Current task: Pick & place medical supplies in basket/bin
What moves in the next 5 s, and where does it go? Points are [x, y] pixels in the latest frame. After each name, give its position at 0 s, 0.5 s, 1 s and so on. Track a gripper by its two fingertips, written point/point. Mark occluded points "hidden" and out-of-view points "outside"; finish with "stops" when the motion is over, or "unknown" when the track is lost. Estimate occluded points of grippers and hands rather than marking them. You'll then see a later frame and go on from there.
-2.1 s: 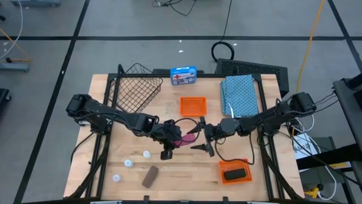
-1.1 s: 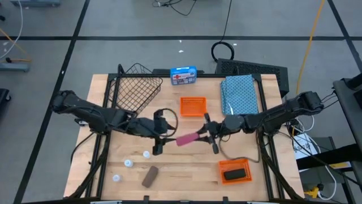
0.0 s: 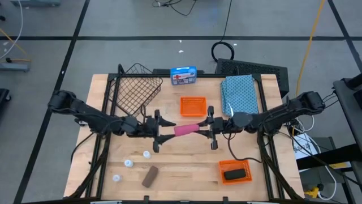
pink bandage roll: [187, 129] [186, 126] [186, 125] [186, 125] [187, 128] [187, 131] [190, 133] [195, 134] [200, 135] stops
robot's left gripper: [178, 124]/[178, 134] [179, 124]/[179, 136] [179, 119]/[180, 130] [179, 121]/[179, 129] [179, 123]/[179, 128] [179, 129]/[179, 131] [188, 135]/[188, 137] [194, 135]/[193, 137] stops
robot's right gripper: [192, 128]/[191, 125] [191, 127]/[191, 124] [192, 126]/[192, 123] [192, 126]/[192, 123] [192, 127]/[192, 123] [199, 134]/[198, 127] [201, 131]/[200, 122] [196, 140]/[194, 128] [198, 138]/[197, 127] [201, 134]/[201, 124] [201, 136]/[201, 126]

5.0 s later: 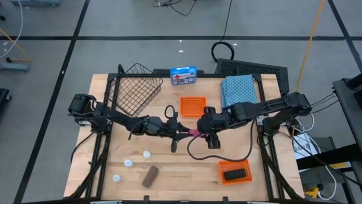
pink bandage roll: [200, 134] [200, 133] [199, 133] [214, 142] [228, 157] [234, 166] stops
robot's left gripper: [193, 132]/[193, 134] [193, 132]/[193, 134] [193, 131]/[194, 135] [183, 120]/[184, 132] stops
robot's right gripper: [201, 136]/[201, 126] [199, 137]/[198, 128] [199, 134]/[199, 131] [214, 141]/[214, 138] [230, 164]/[230, 160] [237, 171]/[236, 168] [236, 170]/[235, 167] [235, 171]/[234, 167] [235, 172]/[234, 165] stops

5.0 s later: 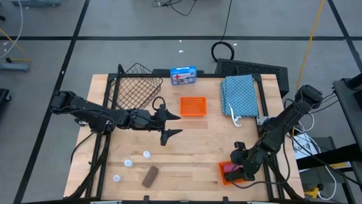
brown bandage roll: [150, 177] [150, 177] [150, 177] [150, 177] hidden hidden hidden hidden [159, 173] [166, 160] [173, 148]
small white bottle: [147, 155] [147, 155] hidden hidden [147, 155] [147, 155] [147, 155] hidden [144, 141] stops
robot's left gripper: [182, 118]/[183, 130] [173, 117]/[174, 129] [163, 131]/[162, 143] [162, 160]/[162, 170] [153, 173]/[155, 185] [145, 178]/[150, 188] [158, 171]/[161, 182] [160, 168]/[164, 178] [163, 166]/[166, 175] [173, 163]/[174, 166] [183, 142]/[184, 146]
robot's right gripper: [235, 172]/[233, 163] [232, 169]/[231, 161] [219, 156]/[217, 147] [212, 153]/[210, 143] [211, 149]/[210, 140] stops

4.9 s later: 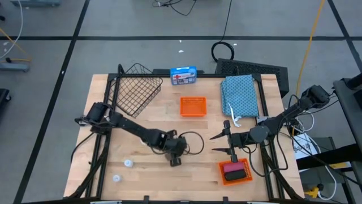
brown bandage roll: [172, 151] [177, 141] [178, 139] [178, 138] [178, 136] [179, 136] [179, 135] [179, 134] [180, 135] [183, 136] [192, 136]
robot's left gripper: [182, 147]/[183, 151] [186, 137]/[185, 141] [186, 133]/[187, 141] [177, 130]/[178, 139] [173, 134]/[174, 142] [174, 133]/[176, 142] [175, 133]/[177, 141] [175, 132]/[177, 140] [175, 132]/[177, 139] [178, 134]/[179, 138] [187, 135]/[188, 138]

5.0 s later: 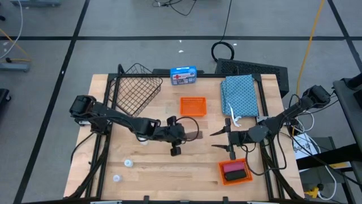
brown bandage roll: [192, 136] [193, 137] [195, 137] [195, 137] [195, 138] [195, 139] [196, 139] [197, 139] [200, 136] [205, 130] [208, 125]
robot's left gripper: [187, 135]/[188, 138] [189, 135]/[190, 139] [190, 136]/[191, 140] [190, 139]/[191, 143] [190, 139]/[190, 143] [190, 139]/[190, 143] [191, 138]/[192, 142] [193, 137]/[193, 145] [180, 122]/[182, 135] [169, 117]/[173, 129] [172, 117]/[176, 128]
robot's right gripper: [211, 145]/[210, 136] [216, 141]/[215, 133] [215, 141]/[214, 132] [207, 140]/[207, 129] [201, 144]/[201, 133] [201, 142]/[201, 135] [203, 138]/[203, 137] [204, 138]/[204, 137] [207, 136]/[207, 135] [212, 129]/[212, 128] [214, 125]/[215, 124]

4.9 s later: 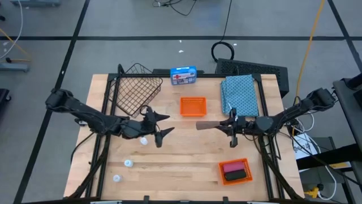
brown bandage roll: [208, 125] [208, 125] [208, 125] [208, 125] [208, 125] [207, 125] [205, 125] [202, 128] [197, 129] stops
robot's left gripper: [171, 117]/[175, 128] [172, 115]/[177, 126] [182, 117]/[185, 127] [195, 120]/[198, 131] [201, 119]/[203, 130] [202, 122]/[203, 129] [201, 126]/[202, 128] [197, 129]/[197, 131] [191, 128]/[191, 130] stops
robot's right gripper: [215, 125]/[215, 124] [214, 125]/[214, 123] [215, 124]/[215, 123] [215, 125]/[215, 123] [215, 126]/[215, 125] [215, 126]/[215, 125] [215, 128]/[215, 125] [218, 127]/[217, 123] [218, 127]/[217, 123] [216, 123]/[216, 118] [200, 125]/[200, 114]

